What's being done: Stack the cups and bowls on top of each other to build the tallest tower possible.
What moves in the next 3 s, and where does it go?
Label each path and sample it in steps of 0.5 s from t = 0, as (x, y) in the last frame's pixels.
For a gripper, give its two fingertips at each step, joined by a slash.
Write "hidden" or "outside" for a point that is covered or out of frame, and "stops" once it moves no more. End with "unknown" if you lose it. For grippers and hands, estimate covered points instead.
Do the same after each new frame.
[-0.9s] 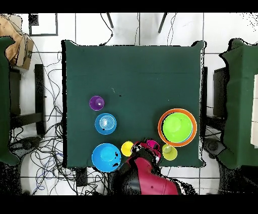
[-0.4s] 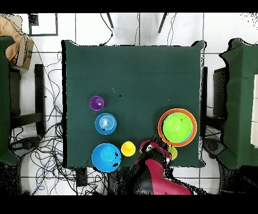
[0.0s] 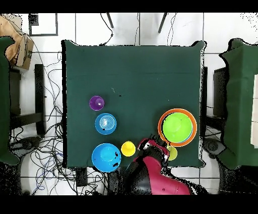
gripper: (156, 136)/(164, 141) (154, 128)/(162, 133) (154, 118)/(162, 123) (152, 115)/(160, 119) (152, 117)/(160, 121) (149, 114)/(156, 119) (148, 114)/(155, 120)

